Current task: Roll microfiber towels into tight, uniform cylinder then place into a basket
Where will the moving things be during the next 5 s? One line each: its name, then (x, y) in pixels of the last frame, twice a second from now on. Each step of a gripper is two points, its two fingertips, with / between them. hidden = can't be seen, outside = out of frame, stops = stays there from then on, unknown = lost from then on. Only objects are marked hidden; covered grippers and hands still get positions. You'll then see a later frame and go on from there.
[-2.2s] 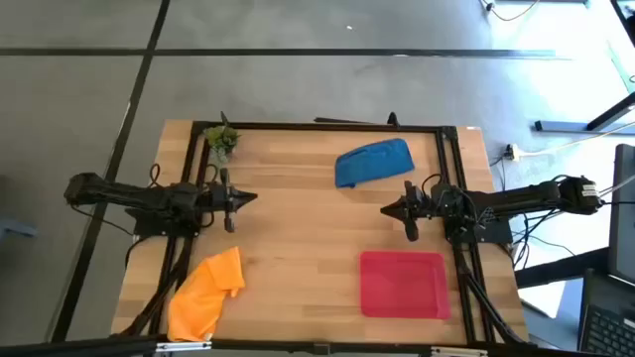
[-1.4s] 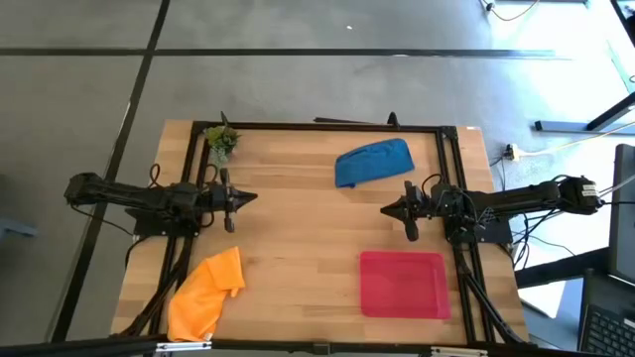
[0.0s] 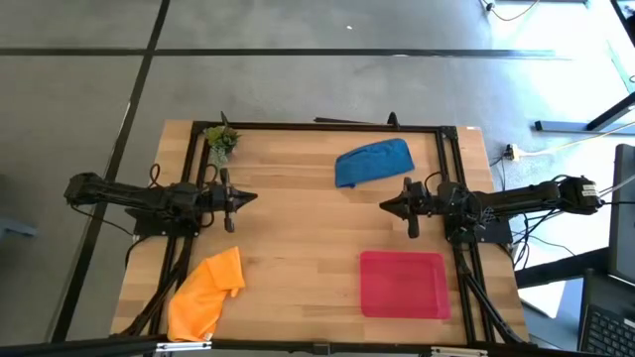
blue microfiber towel: (374, 163) (374, 163) (374, 163) (374, 163) (374, 163) (374, 163) (374, 163) (374, 163) (374, 163) (370, 166) (359, 173)
robot's left gripper: (258, 197)/(258, 197) (258, 197)/(258, 197) (258, 197)/(258, 197) (250, 174)/(250, 174) (275, 157)/(275, 157) (282, 152)/(282, 152) stops
robot's right gripper: (379, 206)/(379, 205) (380, 182)/(380, 181) (387, 161)/(387, 161) (400, 157)/(400, 157) (397, 155)/(397, 155) (395, 152)/(403, 149) (398, 152)/(408, 150) (400, 153)/(410, 153) (403, 156)/(406, 155) (392, 162)/(392, 162) (358, 183)/(358, 183)

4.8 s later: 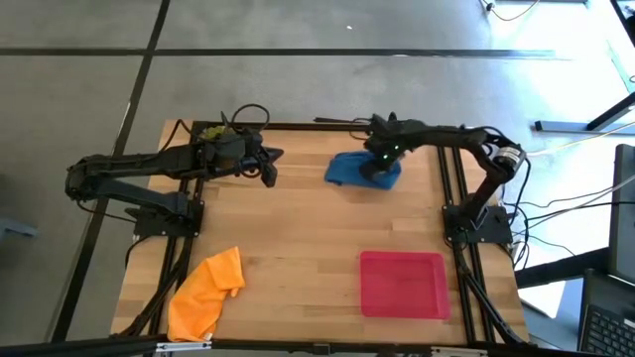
blue microfiber towel: (364, 170) (351, 178) (352, 183) (350, 187) (350, 187) (350, 186) (349, 186) (348, 186) (346, 189) stops
robot's left gripper: (283, 152)/(283, 152) (283, 159)/(283, 159) (284, 165)/(284, 165) (284, 166)/(284, 166) (285, 166)/(285, 166) (284, 166)/(284, 166) (284, 166)/(284, 166) (281, 167)/(281, 167) (294, 179)/(294, 179) (302, 180)/(302, 180) (298, 167)/(301, 171)
robot's right gripper: (370, 175)/(370, 175) (349, 193)/(349, 193) (345, 207)/(346, 205) (342, 212)/(343, 204) (331, 211)/(330, 201) (329, 210)/(328, 200) (328, 203)/(328, 203) (330, 196)/(330, 196) (340, 205)/(340, 205) (341, 205)/(341, 205) (339, 201)/(339, 200)

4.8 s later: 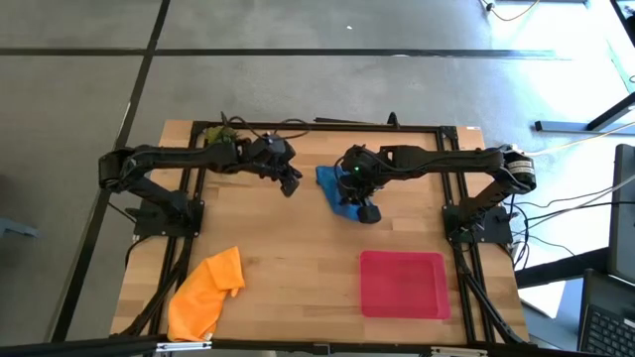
robot's left gripper: (301, 175)/(302, 176) (295, 155)/(298, 159) (313, 165)/(315, 169) (326, 170)/(327, 174) (319, 175)/(320, 180) (309, 182)/(311, 187) (301, 198)/(303, 202) (303, 183)/(304, 188) (318, 171)/(319, 176) (323, 173)/(323, 178) (323, 177)/(323, 181)
robot's right gripper: (341, 205)/(340, 205) (340, 196)/(340, 196) (338, 195)/(338, 195) (338, 195)/(338, 195) (338, 195)/(338, 195) (340, 194)/(340, 193) (357, 182)/(357, 182) stops

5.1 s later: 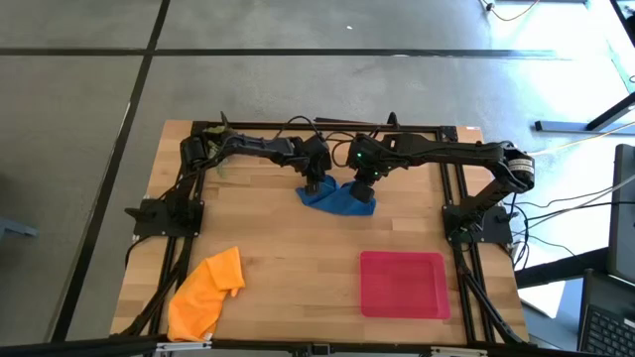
blue microfiber towel: (337, 196) (334, 190) (326, 169) (318, 144) (319, 168) (322, 199) (327, 209) stops
robot's left gripper: (323, 177)/(323, 180) (314, 171)/(314, 171) (297, 149)/(297, 149) (278, 121)/(278, 121) (280, 154)/(280, 154) (284, 198)/(284, 198) (286, 222)/(286, 222) (287, 225)/(287, 225) (287, 225)/(287, 225) (288, 213)/(288, 213) (292, 208)/(292, 208)
robot's right gripper: (356, 179)/(356, 178) (358, 176)/(358, 175) (359, 157)/(359, 156) (353, 118)/(353, 118) (355, 151)/(355, 151) (357, 192)/(357, 192) (364, 208)/(364, 208) (362, 210)/(362, 210) (358, 209)/(358, 208) (358, 198)/(358, 198) (355, 196)/(355, 195)

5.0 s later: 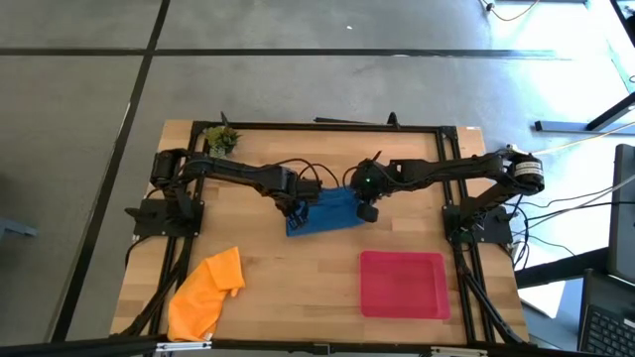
robot's left gripper: (292, 208)/(292, 208) (290, 202)/(290, 202) (289, 204)/(289, 204) (288, 201)/(291, 205) (288, 196)/(293, 200) (289, 195)/(292, 199) (289, 194)/(292, 199) (291, 201)/(294, 206) (292, 211)/(293, 216) (292, 216)/(293, 222) (291, 227)/(292, 232)
robot's right gripper: (355, 196)/(355, 195) (352, 189)/(352, 189) (352, 190)/(352, 188) (351, 192)/(353, 186) (351, 192)/(352, 185) (350, 192)/(352, 184) (350, 192)/(351, 184) (350, 192)/(351, 184) (349, 193)/(351, 186) (350, 209)/(352, 203) (357, 214)/(360, 208)

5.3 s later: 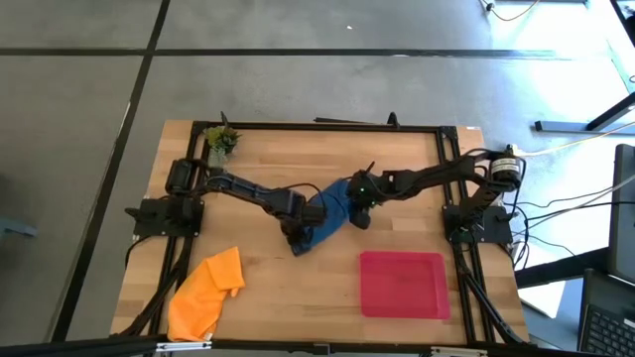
robot's left gripper: (295, 237)/(297, 242) (308, 243)/(311, 247) (294, 206)/(297, 211) (283, 201)/(286, 206) (283, 200)/(286, 206) (276, 198)/(279, 204) (264, 188)/(266, 194) stops
robot's right gripper: (349, 207)/(351, 201) (346, 195)/(348, 187) (342, 201)/(342, 192) (340, 225)/(338, 216) (335, 235)/(331, 222) (321, 240)/(316, 227) (310, 258)/(304, 245) (320, 260)/(314, 248) (317, 261)/(312, 250) (315, 257)/(314, 252) (313, 247)/(313, 247)

